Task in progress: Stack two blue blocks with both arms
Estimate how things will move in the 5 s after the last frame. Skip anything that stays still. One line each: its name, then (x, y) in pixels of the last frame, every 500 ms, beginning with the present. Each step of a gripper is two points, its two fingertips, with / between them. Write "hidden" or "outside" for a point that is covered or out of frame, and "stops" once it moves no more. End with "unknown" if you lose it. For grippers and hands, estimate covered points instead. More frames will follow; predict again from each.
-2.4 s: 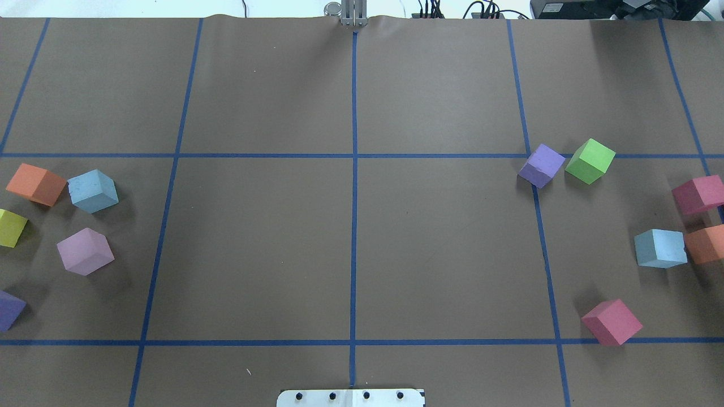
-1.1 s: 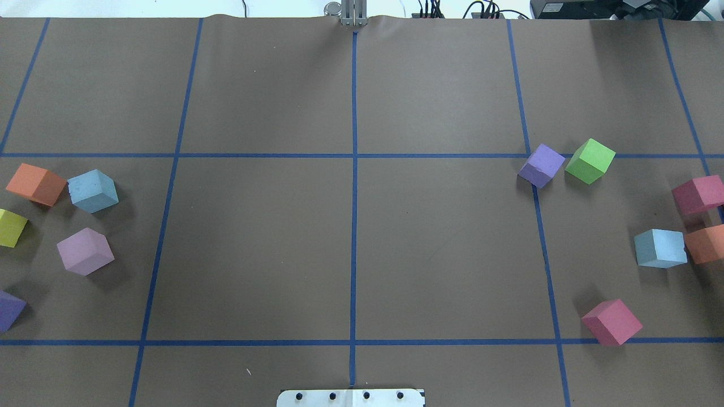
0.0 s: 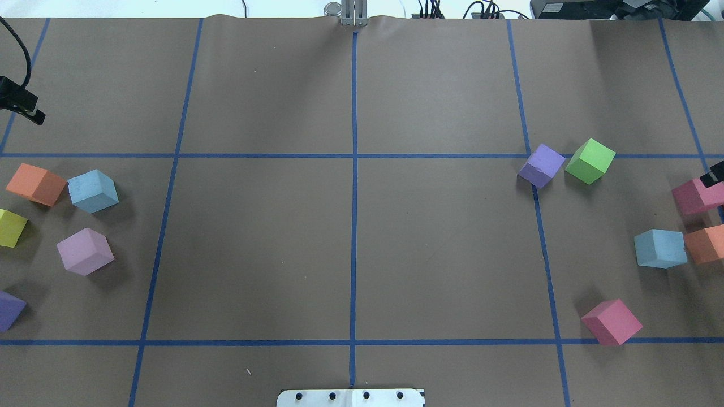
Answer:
robot's left gripper: outside/(40, 120) outside/(36, 123) outside/(36, 122) outside/(35, 123) outside/(31, 125) outside/(27, 129) stops
robot's right gripper: (704, 181)/outside (675, 191)/(718, 184) (677, 209)/(721, 209) (643, 213)/(687, 216) (664, 231)/(708, 234) (643, 233)/(687, 236) (633, 234)/(676, 237) (640, 239)/(683, 241) (646, 243)/(689, 244) (645, 240)/(689, 241) (643, 237)/(686, 238)

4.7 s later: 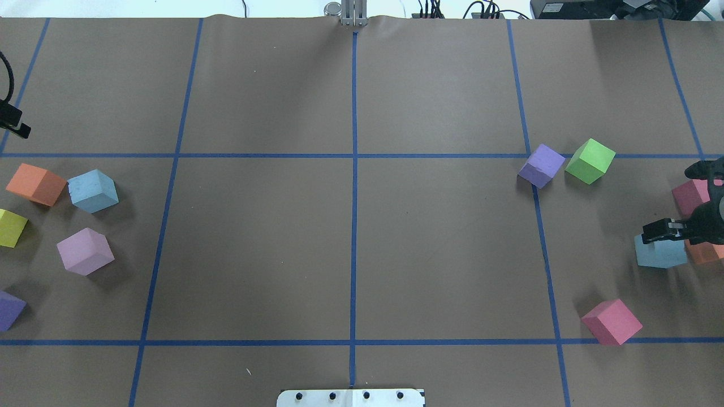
light blue block: (661, 249) (661, 249) (661, 249) (658, 248) (650, 244) (621, 223) (556, 207) (482, 203) (433, 207) (396, 209) (385, 227)
robot's right gripper: (645, 239)/(689, 240) (642, 237)/(684, 237) (641, 240)/(680, 240) (640, 244)/(673, 244) (634, 240)/(660, 239) (611, 220)/(637, 220) (540, 191)/(569, 191) (463, 195)/(492, 193) (415, 201)/(443, 198) (381, 204)/(407, 200) (370, 222)/(396, 219)

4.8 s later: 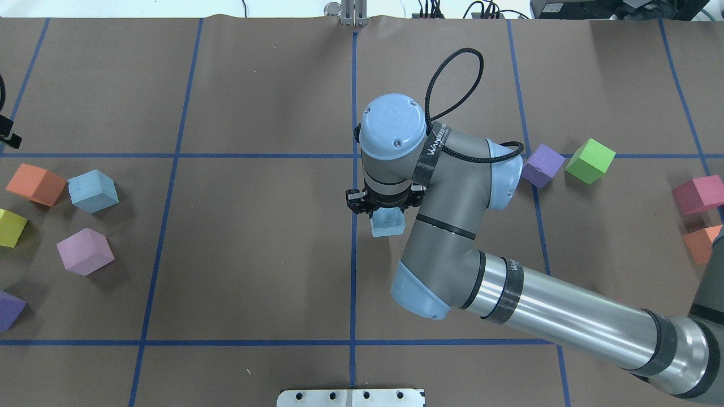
light blue block: (388, 219) (379, 236) (368, 238) (362, 236) (357, 234) stops
robot's left gripper: outside/(16, 144) outside/(15, 145) outside/(13, 148) outside/(12, 150) outside/(12, 150) outside/(11, 150) outside/(12, 150) outside/(12, 150) outside/(12, 150) outside/(16, 147) outside/(46, 135)
robot's right gripper: (373, 214)/(399, 211) (367, 232)/(392, 230) (355, 233)/(381, 233) (341, 228)/(367, 228) (342, 228)/(368, 228) (344, 228)/(369, 228) (343, 228)/(369, 228) (339, 230)/(370, 230) (333, 228)/(372, 228) (352, 202)/(397, 205) (429, 168)/(477, 169)

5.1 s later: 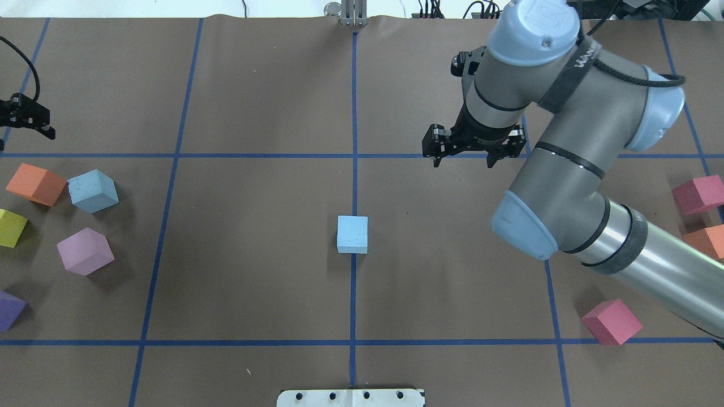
light blue block: (93, 191) (93, 191) (93, 191) (93, 191) (93, 191) (93, 191) (93, 191) (91, 192) (94, 191) (96, 190) (127, 183)
robot's left gripper: (4, 145)/(52, 135) (41, 152)/(85, 140) (54, 161)/(98, 150) (60, 178)/(103, 167) (64, 189)/(107, 178) (68, 193)/(111, 182) (66, 195)/(109, 184) (70, 197)/(108, 187) (79, 195)/(109, 187) (84, 192)/(111, 185) (113, 183)/(140, 177)
robot's right gripper: (439, 163)/(487, 163) (497, 138)/(547, 135) (511, 134)/(561, 132) (513, 133)/(563, 131) (513, 133)/(563, 131) (512, 134)/(563, 131) (512, 134)/(563, 131) (512, 134)/(563, 131) (512, 135)/(562, 132) (513, 135)/(563, 131) (521, 131)/(571, 126)

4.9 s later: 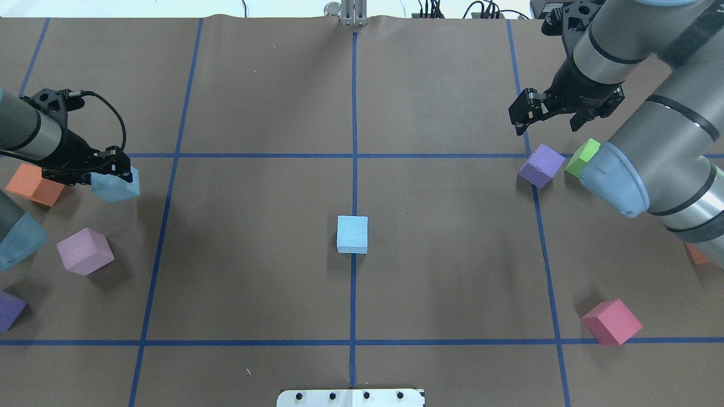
light blue block: (115, 182) (198, 186) (262, 195) (318, 204) (338, 206) (343, 208) (346, 212) (347, 218) stops
robot's left gripper: (105, 184)/(132, 178) (189, 184)/(218, 181) (262, 202)/(292, 199) (303, 201)/(333, 199) (324, 203)/(353, 202) (327, 206)/(356, 206) (332, 211)/(361, 211) (334, 217)/(362, 217) (335, 218)/(363, 219) (335, 218)/(365, 218) (331, 215)/(373, 216)

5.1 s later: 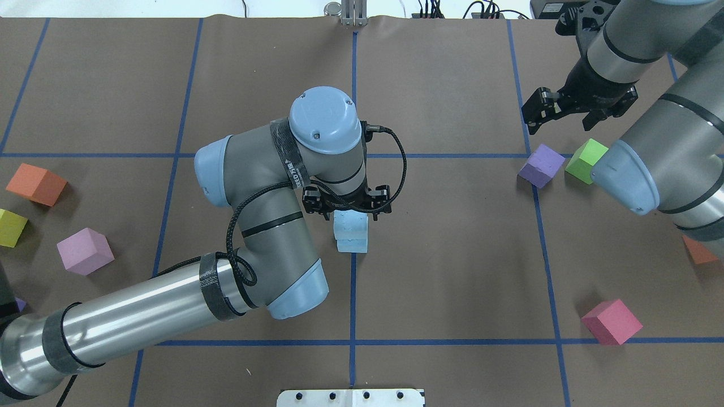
robot's left gripper: (330, 215)/(373, 215) (330, 212)/(376, 213) (306, 197)/(352, 197) (220, 153)/(267, 158) (100, 99)/(146, 112) outside/(38, 86) outside outside outside outside outside
robot's right gripper: (531, 131)/(582, 127) (531, 130)/(581, 126) (554, 114)/(604, 110) (636, 100)/(687, 93) (704, 109)/outside outside outside outside outside outside outside

